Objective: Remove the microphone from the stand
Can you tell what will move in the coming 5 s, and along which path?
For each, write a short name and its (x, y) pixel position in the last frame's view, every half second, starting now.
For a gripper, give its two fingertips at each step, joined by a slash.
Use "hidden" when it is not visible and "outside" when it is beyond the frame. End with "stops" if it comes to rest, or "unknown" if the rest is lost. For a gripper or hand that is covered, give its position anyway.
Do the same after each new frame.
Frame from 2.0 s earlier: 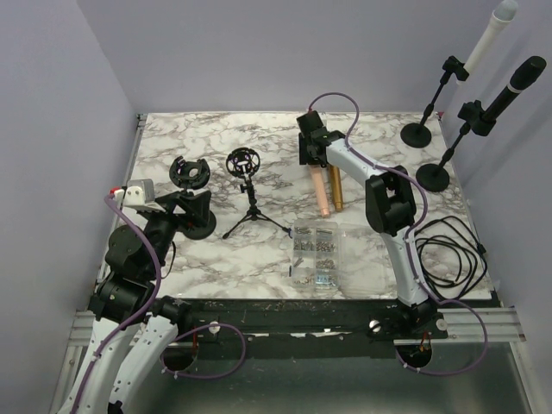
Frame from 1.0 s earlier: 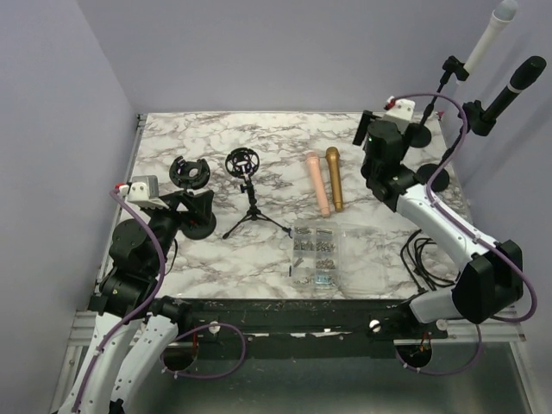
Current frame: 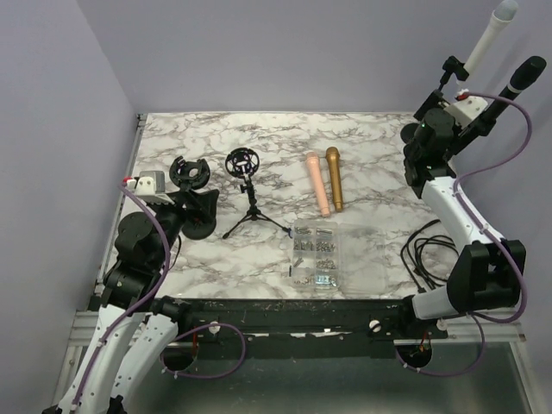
black microphone: (513, 89) (513, 85) (506, 83) (507, 85) (505, 85) (497, 82) (481, 83) (458, 84) (445, 85) (440, 85) (433, 84)
black round-base microphone stand: (451, 152) (452, 152) (454, 154) (455, 154) (454, 154) (451, 150) (430, 149) (405, 148) (394, 149) (391, 149) (388, 149)
robot's left gripper: (190, 189)/(217, 189) (199, 191)/(225, 194) (202, 184)/(227, 187) (205, 186)/(230, 188) (203, 187)/(228, 190) (203, 185)/(229, 189) (235, 166)/(259, 179) (292, 157)/(314, 175) (345, 128)/(366, 149) (385, 109)/(397, 137) (382, 97)/(393, 123)
robot's right gripper: (441, 105)/(468, 127) (469, 88)/(494, 113) (475, 85)/(500, 110) (491, 84)/(518, 106) (494, 91)/(509, 100) (487, 89)/(499, 96) (464, 92)/(477, 98) (437, 94)/(450, 98) (423, 96)/(435, 99) (420, 96)/(432, 98) (413, 96)/(425, 96)

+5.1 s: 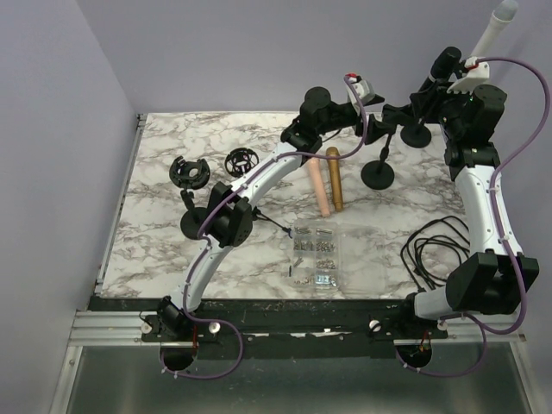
black microphone: (431, 84) (421, 85) (419, 86) (423, 79) (434, 54) (436, 57) (428, 71) (426, 78) (426, 80) (423, 86) (403, 96)
black round-base microphone stand: (387, 148) (382, 148) (378, 145) (378, 147) (379, 156) (379, 160) (381, 164) (383, 173) (382, 179) stops
robot's left gripper: (382, 99)/(393, 124) (378, 92)/(391, 116) (376, 102)/(388, 124) (381, 112)/(385, 118) (382, 120)/(388, 127) (384, 124)/(390, 132) (384, 134)/(392, 143) (387, 141)/(395, 151) (383, 154)/(393, 164) (376, 173)/(395, 189) (353, 157)/(375, 174)
robot's right gripper: (412, 96)/(423, 96) (401, 98)/(412, 97) (400, 98)/(411, 98) (401, 103)/(412, 103) (414, 65)/(426, 66) (415, 69)/(427, 70) (407, 84)/(418, 86) (409, 86)/(420, 88) (407, 91)/(418, 94) (406, 96)/(416, 98) (389, 105)/(398, 109)

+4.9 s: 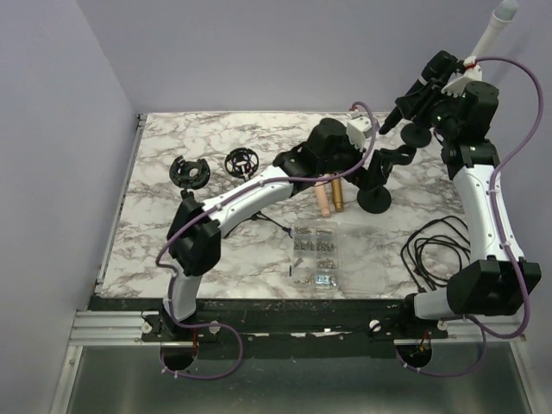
black microphone: (417, 91) (342, 116) (311, 152) (305, 168) (305, 179) (305, 182) stops
robot's left gripper: (363, 163)/(384, 180) (309, 155)/(331, 168) (236, 149)/(269, 166) (232, 151)/(267, 168) (233, 152)/(268, 170) (236, 153)/(270, 171) (239, 153)/(272, 173) (240, 154)/(273, 173) (239, 154)/(273, 173) (242, 156)/(275, 176) (248, 161)/(280, 182)
robot's right gripper: (398, 101)/(408, 104) (330, 126)/(339, 127) (303, 166)/(313, 165) (301, 175)/(311, 173) (301, 190)/(311, 188) (301, 189)/(311, 188) (300, 191)/(315, 189) (297, 183)/(316, 181) (323, 97)/(358, 98) (414, 39)/(446, 58) (439, 32)/(465, 53)

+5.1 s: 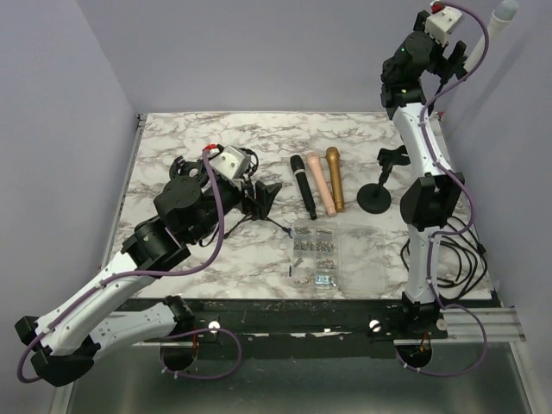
white microphone: (487, 40) (487, 40) (487, 40) (487, 40) (487, 40) (487, 40) (487, 40) (487, 40) (487, 40) (487, 41) (486, 51)
robot's left gripper: (249, 161)/(281, 183) (253, 163)/(285, 186) (258, 165)/(289, 187) (263, 167)/(293, 190) (267, 169)/(296, 192) (268, 171)/(297, 193) (272, 174)/(300, 196) (275, 175)/(302, 196) stops
robot's right gripper: (441, 34)/(466, 55) (448, 59)/(473, 75) (405, 87)/(430, 103) (432, 85)/(450, 107) (420, 79)/(440, 98) (437, 98)/(453, 119) (430, 123)/(448, 141) (432, 105)/(450, 121) (424, 99)/(445, 111) (421, 107)/(431, 110) (420, 122)/(426, 123)

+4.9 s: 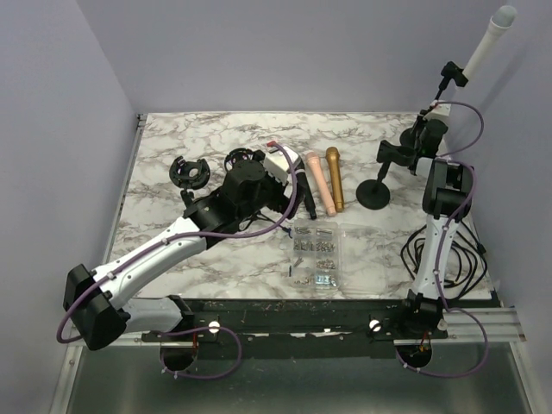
white microphone: (485, 46) (486, 70) (481, 84) (475, 90) (497, 111) (521, 133) (494, 107) (499, 111) (500, 115) (500, 116) (498, 111)
black round-base microphone stand: (429, 111) (429, 138) (428, 157) (427, 164) (434, 169) (441, 174) (434, 167) stops
robot's left gripper: (278, 175)/(304, 196) (275, 173)/(302, 195) (279, 175)/(306, 200) (278, 175)/(305, 200) (278, 174)/(305, 200) (278, 175)/(305, 200) (278, 175)/(305, 200) (279, 176)/(305, 201) (284, 181)/(310, 208) stops
robot's right gripper: (419, 118)/(425, 119) (418, 147)/(424, 148) (418, 168)/(425, 169) (416, 174)/(423, 175) (415, 175)/(423, 175) (420, 172)/(444, 179) (424, 171)/(453, 181) (426, 170)/(455, 181) (447, 153)/(478, 170) (486, 109)/(517, 134) (494, 116)/(506, 125)

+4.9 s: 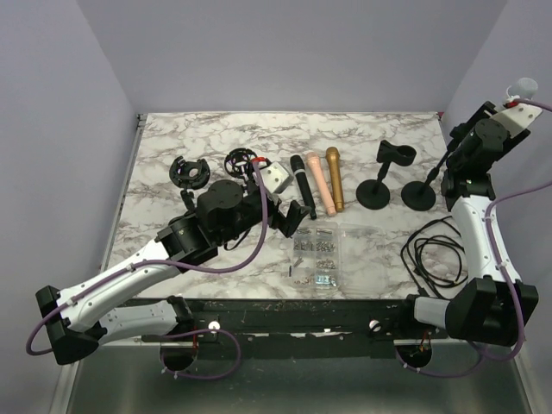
white microphone: (500, 116) (487, 89) (465, 68) (440, 66) (433, 69) (429, 71) (427, 75) (426, 80) (427, 83) (449, 60) (452, 57)
black round-base microphone stand: (436, 170) (432, 159) (420, 143) (386, 132) (378, 136) (375, 139) (374, 140) (373, 141) (373, 141) (372, 140) (368, 138)
robot's left gripper: (284, 180)/(310, 207) (287, 182)/(313, 208) (286, 158)/(314, 177) (299, 131)/(326, 147) (308, 122)/(333, 138) (346, 92)/(364, 115) (363, 94)/(378, 117) (370, 94)/(384, 117) (381, 107)/(383, 110) (377, 104)/(381, 110) (372, 99)/(381, 110)
robot's right gripper: (491, 117)/(510, 131) (479, 92)/(493, 98) (448, 69)/(461, 71) (418, 65)/(429, 65) (410, 69)/(420, 70) (408, 72)/(418, 72) (402, 78)/(412, 77) (399, 84)/(409, 82) (399, 85)/(409, 84) (422, 60)/(434, 61) (428, 60)/(441, 61)

